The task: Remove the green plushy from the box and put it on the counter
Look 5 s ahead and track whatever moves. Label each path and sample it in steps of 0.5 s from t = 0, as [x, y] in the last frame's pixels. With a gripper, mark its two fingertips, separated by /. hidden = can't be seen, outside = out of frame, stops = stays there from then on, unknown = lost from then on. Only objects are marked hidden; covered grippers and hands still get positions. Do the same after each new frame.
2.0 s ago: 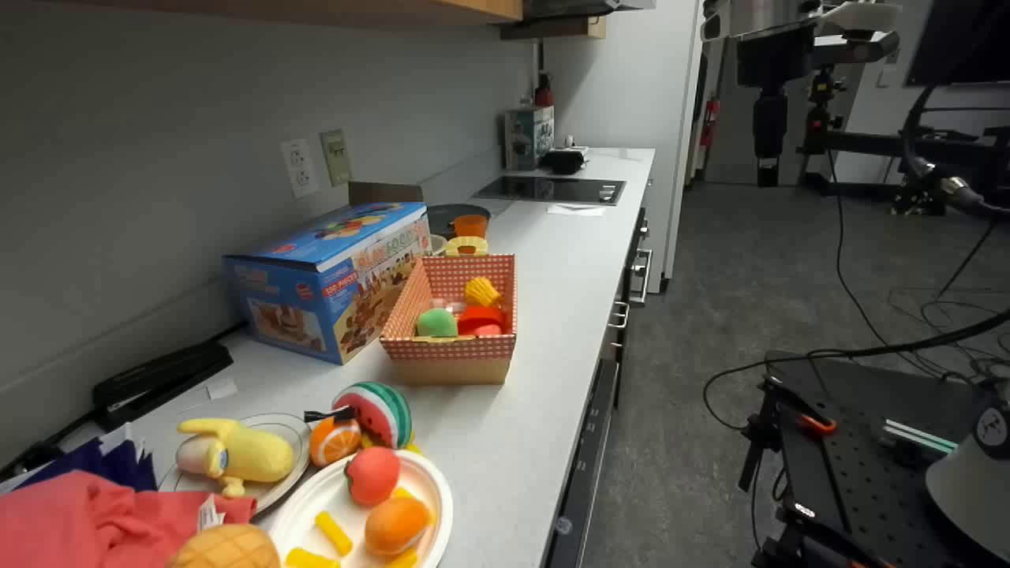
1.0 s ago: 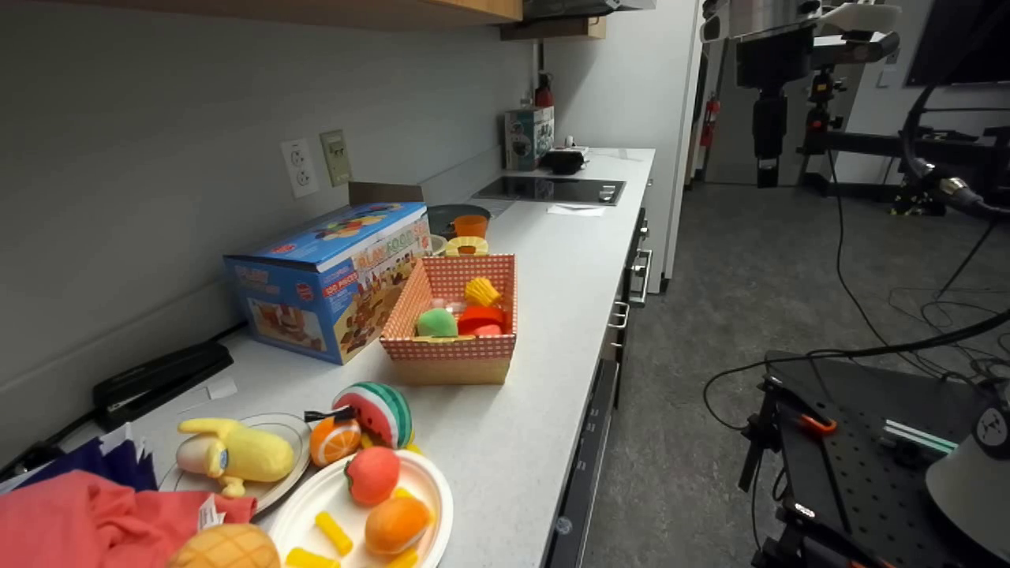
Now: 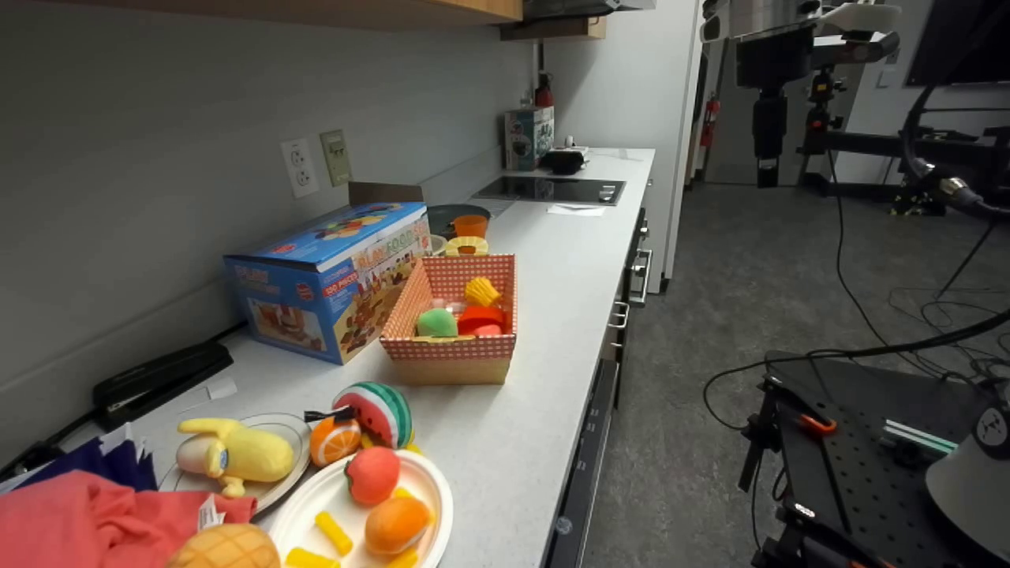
gripper: [769, 165]/[766, 185] [769, 165]/[766, 185] [769, 165]/[766, 185] [769, 165]/[766, 185] [769, 165]/[766, 185] [727, 199]/[732, 226] [687, 250]/[699, 285] [674, 245]/[687, 279] [639, 211]/[657, 241] [637, 210]/[656, 239] [606, 185]/[611, 213]

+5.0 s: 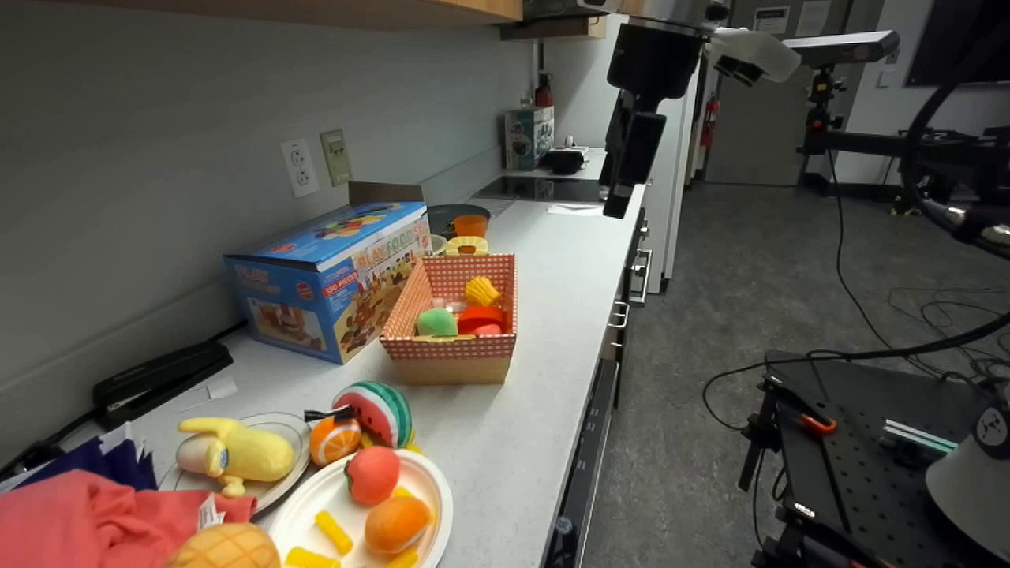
gripper: [606, 185]/[611, 213] [540, 198]/[533, 226] [497, 219]/[486, 248] [497, 221]/[486, 250] [486, 249]/[476, 278] [467, 265]/[459, 296] [459, 263]/[453, 293] [458, 259]/[454, 288] [459, 259]/[454, 288] [447, 276]/[439, 307] [433, 305]/[423, 337]

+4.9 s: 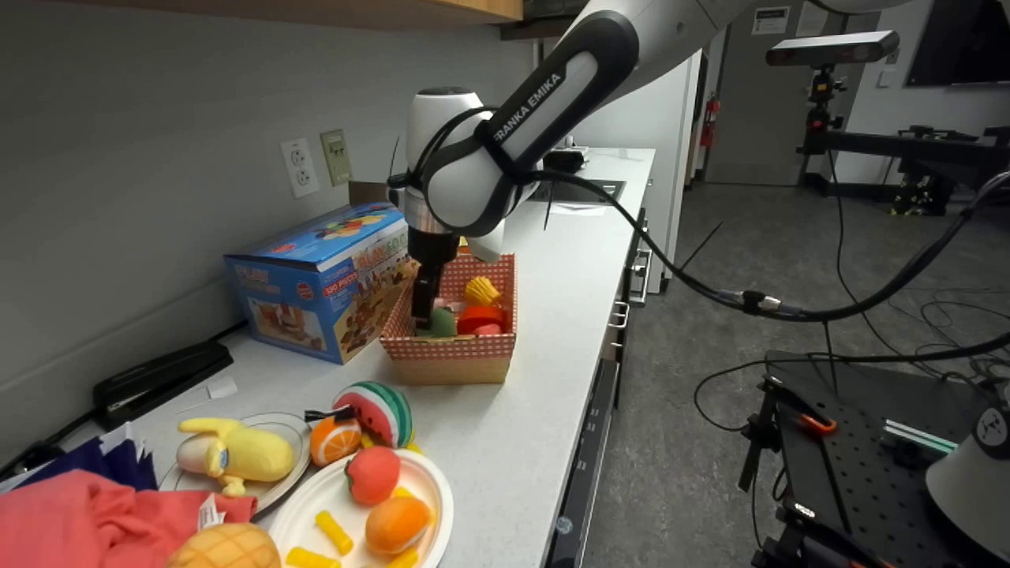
green plush fruit: [436, 327] [442, 320] [442, 314] [446, 297] [474, 322] [442, 331] [444, 336] stops
gripper: [433, 294]/[424, 326] [434, 322]/[426, 346] [428, 326]/[426, 333] [423, 308]/[422, 312] [392, 327]/[392, 332] [349, 358]/[348, 363] [370, 325]/[369, 337] [415, 273]/[407, 308] [429, 283]/[411, 324] [442, 287]/[423, 328] [450, 291]/[430, 332]

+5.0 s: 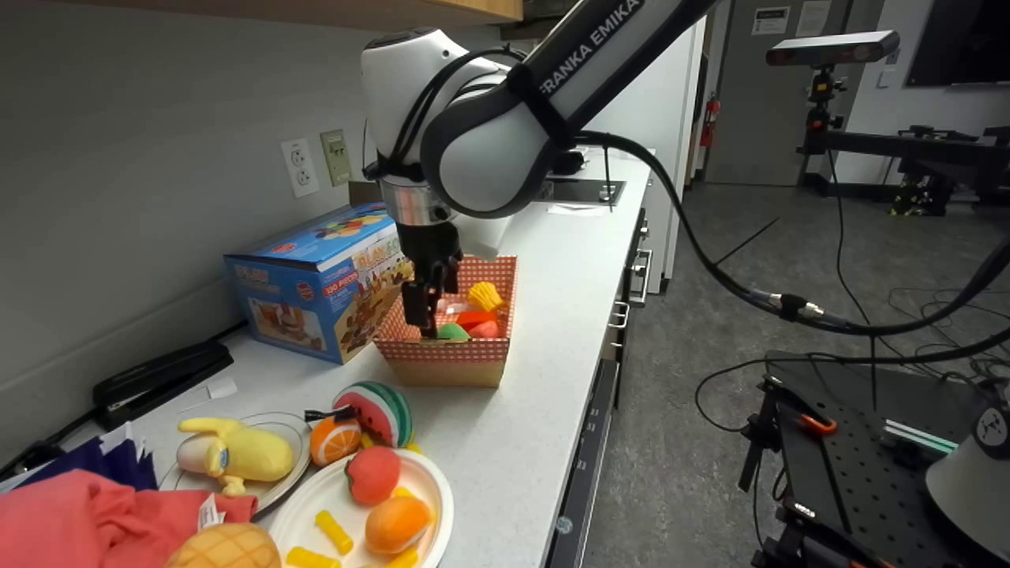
gripper: [450, 291]/[430, 332] [455, 294]/[434, 335] [455, 295]/[434, 335] [460, 306]/[439, 347] [471, 323]/[456, 354] [471, 339]/[465, 353] [477, 326]/[465, 355] [477, 325]/[464, 356] [474, 312]/[455, 355] stops

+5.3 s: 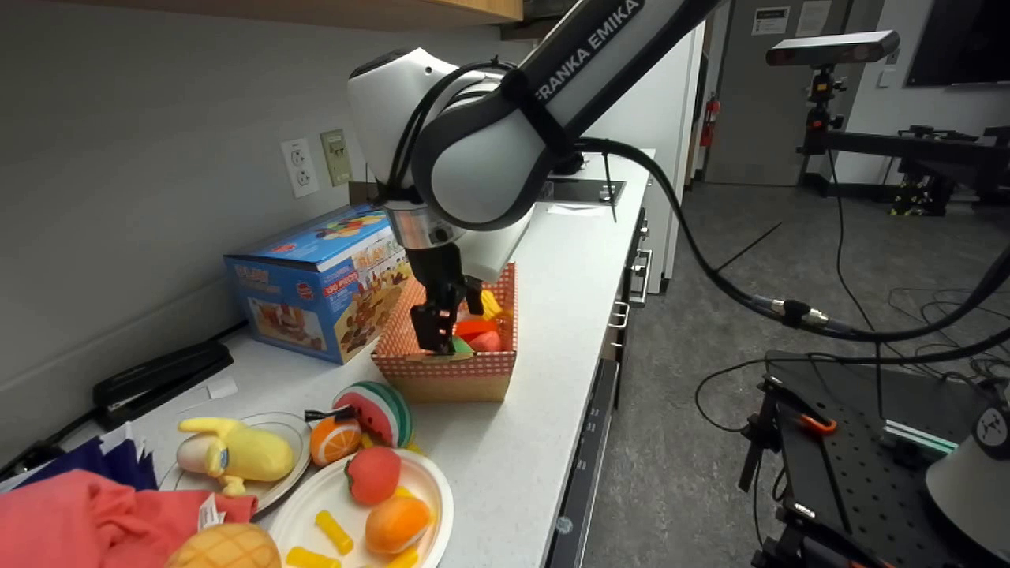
green plush fruit: [456, 349] [453, 357] [459, 363] [451, 360] [443, 358] [434, 355] [402, 352] stops
red checkered cardboard box: [450, 334] [447, 341] [451, 344] [446, 334] [441, 325] [435, 315] [432, 306] [438, 294] [447, 301] [444, 312] [442, 331]
red toy food piece: [473, 330] [474, 336] [478, 339] [473, 337] [467, 335] [462, 333] [451, 328] [450, 321] [448, 325] [445, 322] [449, 332]
yellow toy corn: [484, 305] [486, 309] [489, 312] [484, 310] [479, 308] [474, 307] [477, 325] [481, 321] [483, 316] [484, 316] [480, 333]
pink toy fruit: [484, 344] [485, 352] [489, 355] [482, 357] [475, 358] [469, 360] [467, 357] [473, 348] [469, 353] stops
gripper: [475, 313]/[450, 356] [474, 324]/[448, 366] [485, 328]/[463, 371] [482, 355]/[461, 400] [474, 345]/[454, 388] [455, 350]/[444, 370] [448, 352]/[448, 353] [457, 346]/[453, 355] [466, 331]/[446, 364] stops

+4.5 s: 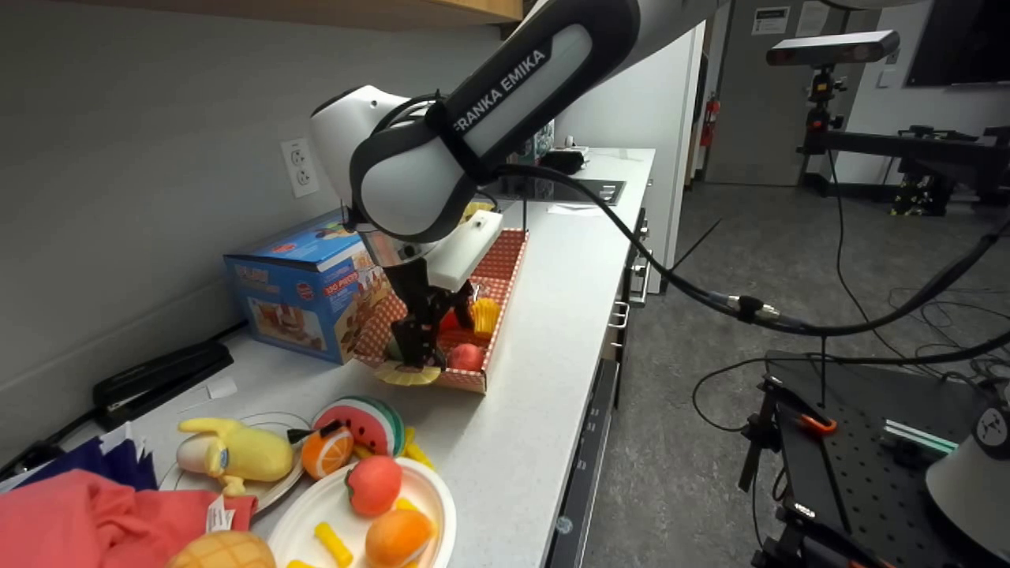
green plush fruit: [404, 347] [409, 350] [416, 349] [417, 349] [418, 347] [420, 344] [420, 341] [414, 338] [414, 327] [411, 313] [357, 319]
red checkered cardboard box: [443, 312] [442, 332] [442, 336] [442, 336] [439, 337] [436, 337] [433, 337] stops
red toy food piece: [445, 322] [449, 332] [442, 339] [440, 339] [438, 339] [436, 338] [433, 336] [429, 334] [431, 329] [419, 314] [352, 318]
yellow toy corn: [484, 316] [479, 334] [475, 340] [475, 341] [473, 341] [469, 341] [465, 340] stops
pink toy fruit: [466, 360] [466, 360] [466, 358] [466, 358] [463, 358] [460, 357] [455, 356] [447, 356] stops
gripper: [467, 327]/[441, 368] [466, 323]/[440, 364] [462, 288]/[435, 329] [449, 298]/[421, 338] [432, 302]/[402, 343] [440, 321]/[412, 361] [428, 328]/[409, 355] [419, 330]/[408, 345] [416, 322]/[409, 332] [417, 298]/[411, 311] [357, 296]/[349, 310]

